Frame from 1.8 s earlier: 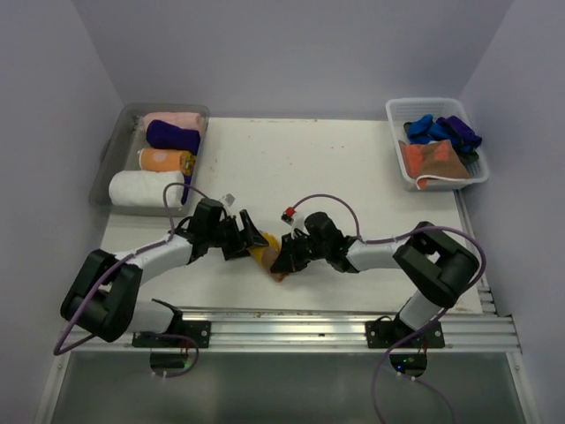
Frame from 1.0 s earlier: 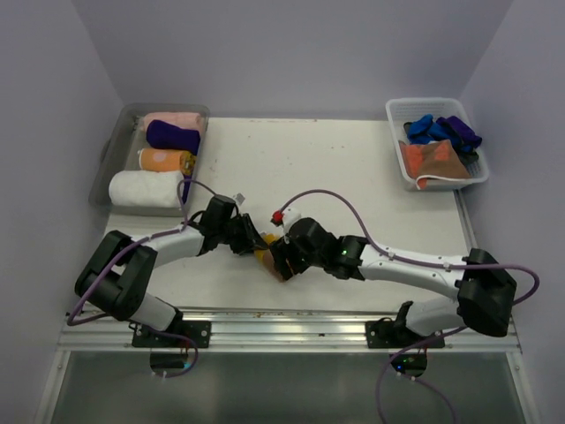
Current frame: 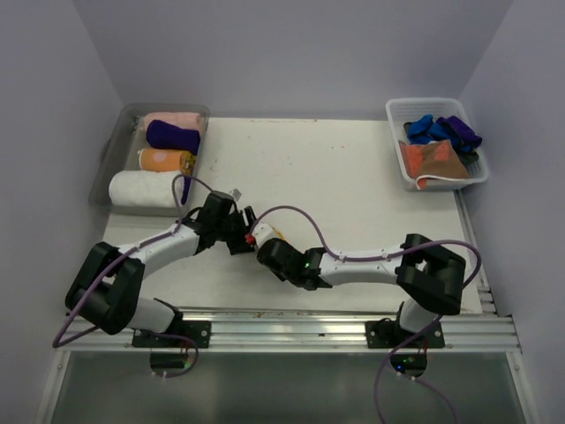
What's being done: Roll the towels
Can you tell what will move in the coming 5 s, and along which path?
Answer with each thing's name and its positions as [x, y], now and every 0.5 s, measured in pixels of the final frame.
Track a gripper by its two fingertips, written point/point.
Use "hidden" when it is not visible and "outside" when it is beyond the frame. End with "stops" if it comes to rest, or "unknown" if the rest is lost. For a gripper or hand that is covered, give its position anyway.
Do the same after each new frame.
yellow and brown rolled towel: [276, 247] [273, 250] [271, 252] [271, 253] [272, 247] [275, 239] [270, 238] [271, 231] [238, 181] [192, 139] [164, 129]
robot's left gripper: [255, 248]/[270, 240] [253, 245]/[271, 235] [261, 251]/[276, 241] [267, 254]/[277, 248] [270, 247]/[276, 243] [271, 235]/[277, 232] [269, 236]/[275, 232] [267, 238]/[274, 234] [246, 197]/[252, 193] [179, 128]/[182, 122] [163, 130]/[164, 124]
robot's right gripper: [278, 262]/[279, 261] [274, 259]/[275, 259] [272, 261]/[273, 261] [272, 262]/[272, 262] [272, 259]/[291, 253] [271, 253]/[294, 239] [263, 260]/[285, 241] [271, 254]/[276, 247] [276, 246]/[302, 225] [290, 244]/[318, 228] [282, 252]/[308, 235]

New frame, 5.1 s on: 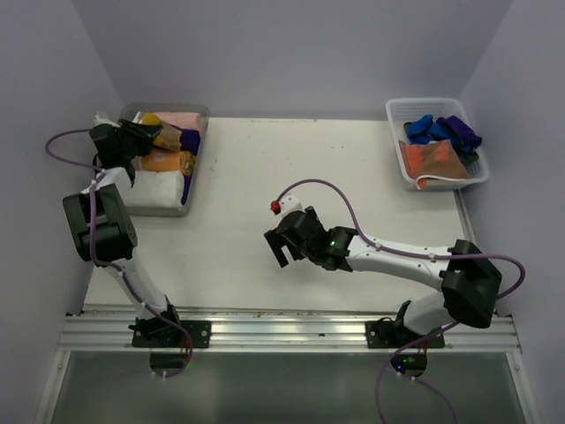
yellow and brown rolled towel: [162, 132] [162, 137] [163, 142] stops
brown and orange bear towel: [433, 163] [433, 163] [433, 163] [433, 163] [433, 163] [433, 163] [431, 162] [414, 158] [356, 147] [288, 204] [279, 213]
robot's left gripper: [160, 133]/[162, 127] [163, 152]/[166, 136] [159, 153]/[165, 134] [150, 154]/[160, 132] [135, 147]/[151, 126] [212, 179]/[239, 173] [235, 216]/[261, 213] [233, 216]/[259, 213] [229, 214]/[256, 210] [218, 200]/[245, 195] [226, 232]/[246, 223]
robot's right gripper: [279, 251]/[306, 234] [275, 250]/[302, 233] [275, 249]/[301, 232] [275, 249]/[301, 232] [281, 244]/[308, 227] [362, 154]/[395, 161] [420, 152]/[447, 163] [442, 124]/[442, 124] [350, 92]/[350, 92] [308, 202]/[333, 202] [323, 222]/[348, 224]

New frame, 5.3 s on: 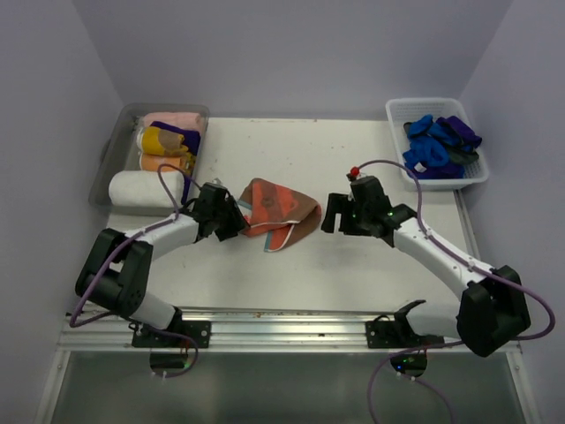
brown and orange bear towel: [279, 213] [278, 211] [280, 206] [287, 192] [292, 205] [280, 232] [276, 231] stops
robot's left gripper: [238, 232]/[249, 226] [243, 214]/[243, 214] [241, 212]/[241, 212] [229, 174]/[229, 174] [220, 185]/[220, 185] [204, 257]/[219, 247] [191, 263]/[202, 252] [178, 253]/[192, 236] [185, 272]/[196, 259] [195, 261]/[195, 261] [194, 257]/[194, 257]
robot's right gripper: [322, 228]/[346, 229] [278, 249]/[305, 246] [279, 238]/[285, 237] [346, 190]/[346, 190] [372, 198]/[375, 199] [358, 246]/[375, 253] [352, 251]/[368, 259] [351, 251]/[367, 258] [351, 252]/[367, 259] [351, 252]/[365, 259] [353, 254]/[368, 262]

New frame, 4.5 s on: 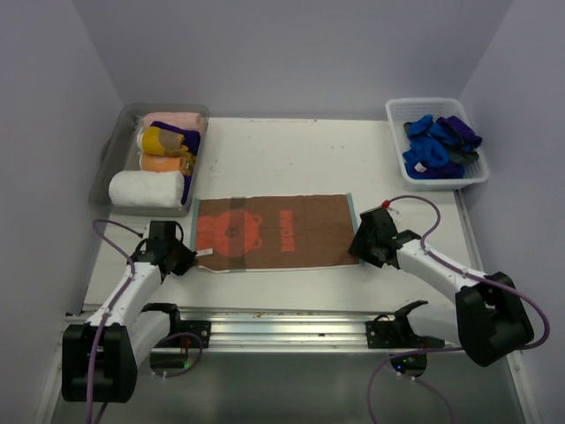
brown and orange bear towel: [275, 232] [275, 232] [275, 232] [279, 217] [296, 206] [299, 228] [297, 233] [297, 207] [300, 206] [296, 240] [292, 240]
robot's left gripper: [195, 261]/[195, 261] [194, 257]/[194, 257] [194, 255]/[194, 255] [193, 227]/[193, 227] [187, 181]/[187, 181] [191, 208]/[191, 208] [208, 212]/[208, 212] [210, 193]/[210, 193] [196, 189]/[196, 189] [190, 214]/[190, 214] [210, 217]/[210, 217]
robot's right gripper: [351, 252]/[365, 259] [353, 254]/[368, 262] [351, 255]/[362, 261] [369, 235]/[369, 235] [410, 195]/[410, 195] [428, 224]/[428, 224] [377, 198]/[377, 198] [379, 170]/[379, 170] [419, 176]/[419, 176] [414, 209]/[414, 209] [372, 196]/[372, 196]

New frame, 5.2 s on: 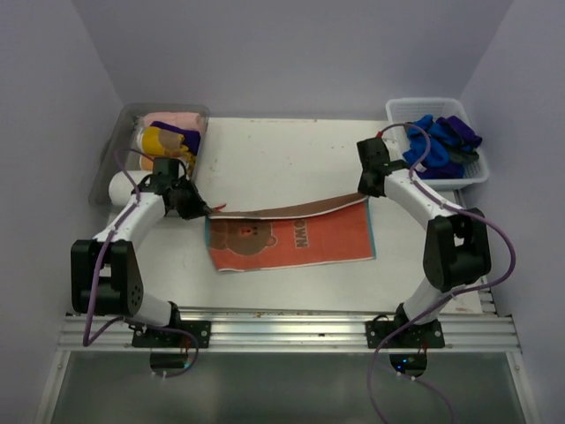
brown and orange bear towel: [292, 235] [297, 195] [300, 208] [301, 255] [295, 239] [294, 234] [296, 240] stops
robot's left gripper: [211, 212]/[211, 212] [207, 183]/[207, 183] [190, 197]/[190, 197] [204, 230]/[204, 230] [212, 219]/[212, 219] [212, 217]/[212, 217] [215, 243]/[215, 243] [216, 253]/[216, 253] [214, 255]/[214, 255] [203, 256]/[219, 246] [230, 232]/[230, 232]
robot's right gripper: [371, 192]/[371, 192] [388, 177]/[388, 177] [431, 189]/[431, 189] [407, 215]/[407, 215] [373, 188]/[373, 188] [377, 207]/[377, 207] [386, 227]/[386, 227] [384, 236]/[384, 236] [383, 242]/[383, 242] [375, 235]/[395, 241] [371, 216]/[374, 217]

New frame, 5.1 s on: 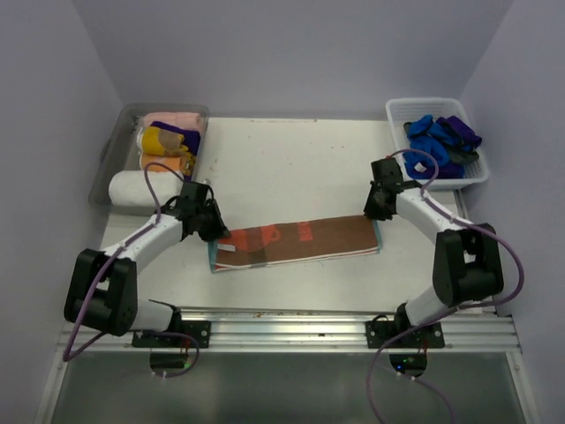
brown and orange bear towel: [296, 243] [295, 243] [293, 243] [290, 244] [292, 243] [297, 242] [302, 239] [307, 237] stops
robot's left gripper: [230, 234]/[230, 234] [219, 237]/[219, 237] [211, 237]/[211, 237] [225, 232]/[225, 232] [274, 229]/[274, 229] [299, 227]/[299, 227] [305, 226]/[305, 226] [263, 218]/[263, 218] [238, 236]/[238, 236] [233, 241]/[233, 241] [243, 233]/[243, 233]
robot's right gripper: [369, 216]/[372, 216] [366, 219]/[368, 219] [374, 215]/[381, 217] [363, 231]/[380, 236] [369, 234]/[370, 234] [376, 226]/[377, 226] [380, 219]/[380, 219] [383, 217]/[384, 217] [384, 217]/[384, 217] [384, 217]/[384, 217] [343, 215]/[344, 215]

